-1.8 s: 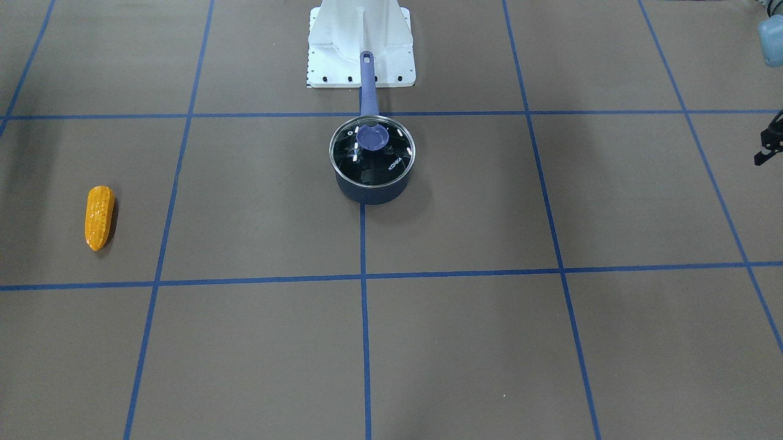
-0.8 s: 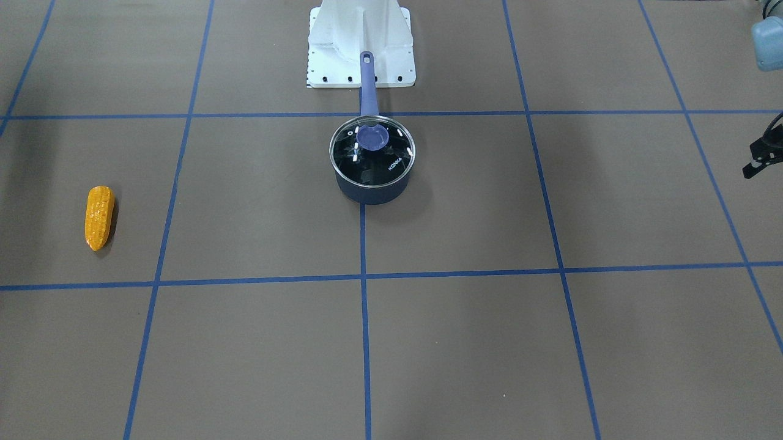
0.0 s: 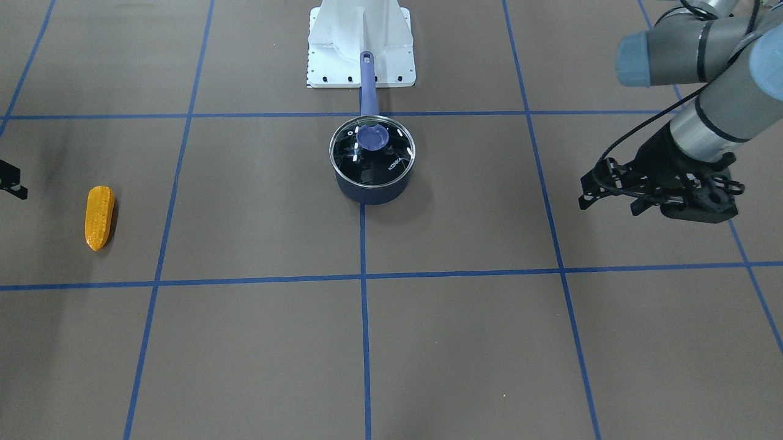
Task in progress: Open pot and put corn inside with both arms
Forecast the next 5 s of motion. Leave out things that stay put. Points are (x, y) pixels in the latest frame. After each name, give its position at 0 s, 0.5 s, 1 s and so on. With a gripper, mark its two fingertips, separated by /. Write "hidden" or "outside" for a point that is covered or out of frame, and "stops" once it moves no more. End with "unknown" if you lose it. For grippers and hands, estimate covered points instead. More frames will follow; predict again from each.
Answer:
yellow corn cob: (99, 218) (99, 218) (99, 218) (99, 218) (102, 219) (104, 221) (105, 224) (130, 227) (162, 221) (193, 210) (225, 197)
robot's left gripper: (632, 212)/(584, 206) (552, 204)/(501, 203) (530, 199)/(480, 197) (527, 198)/(477, 196) (527, 196)/(477, 194) (527, 196)/(477, 193) (519, 191)/(468, 188) (468, 161)/(418, 158) (431, 144)/(384, 141) (402, 139)/(357, 136) (396, 146)/(353, 143)
robot's right gripper: (23, 195)/outside (95, 197)/(49, 207) (121, 202)/(75, 211) (118, 209)/(76, 220) (121, 207)/(90, 217) (116, 208)/(95, 215) (115, 211)/(96, 217) (141, 219)/(120, 226) (182, 205)/(161, 213) (218, 194)/(197, 201) (227, 188)/(207, 195)

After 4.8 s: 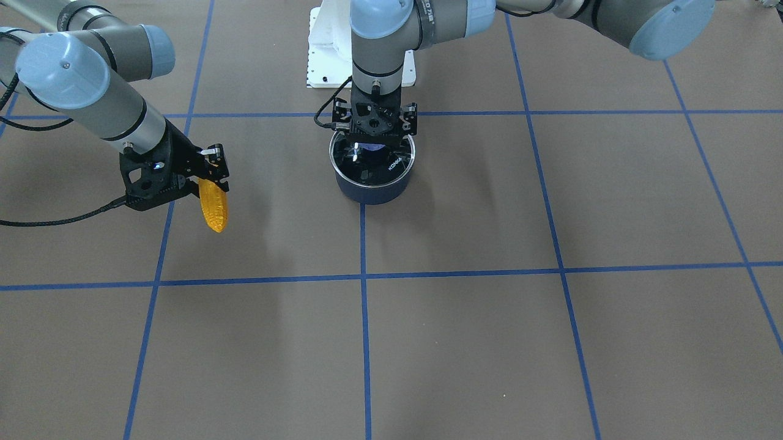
yellow corn cob: (213, 203) (244, 187) (276, 171) (310, 153) (355, 128) (363, 139) (359, 160) stops
glass lid with blue knob: (372, 149) (381, 152) (391, 155) (407, 161) (456, 180) (509, 196) (564, 211) (588, 222) (602, 232) (612, 240) (610, 243)
robot's left gripper: (397, 144)/(353, 141) (392, 147)/(357, 144) (390, 142)/(359, 139) (426, 153)/(393, 149) (480, 174)/(446, 169) (526, 188)/(492, 182) (590, 207)/(557, 199) (631, 230)/(600, 221) (639, 242)/(609, 233) (639, 243)/(608, 234) (647, 245)/(603, 231)
robot's right gripper: (225, 190)/(205, 197) (230, 187)/(209, 194) (259, 170)/(240, 177) (320, 143)/(302, 151) (368, 116)/(350, 125) (387, 102)/(349, 122) (384, 110)/(344, 131) (374, 124)/(332, 145) (365, 133)/(323, 153) (355, 140)/(313, 160) (342, 149)/(299, 168)

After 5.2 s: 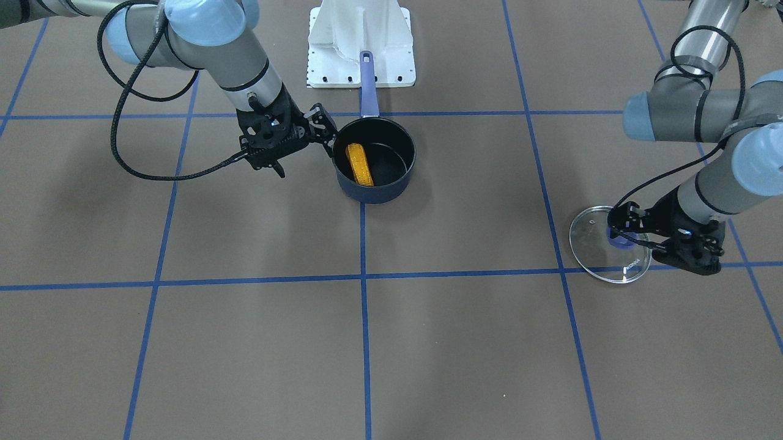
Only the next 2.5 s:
robot's left gripper: (660, 249)/(614, 234) (747, 259)/(693, 243) outside/(743, 217) outside/(769, 198) outside/(779, 196) outside/(779, 196)
robot's right gripper: (329, 158)/(285, 176) (273, 201)/(223, 213) (180, 238)/(120, 244) (38, 230)/outside outside outside

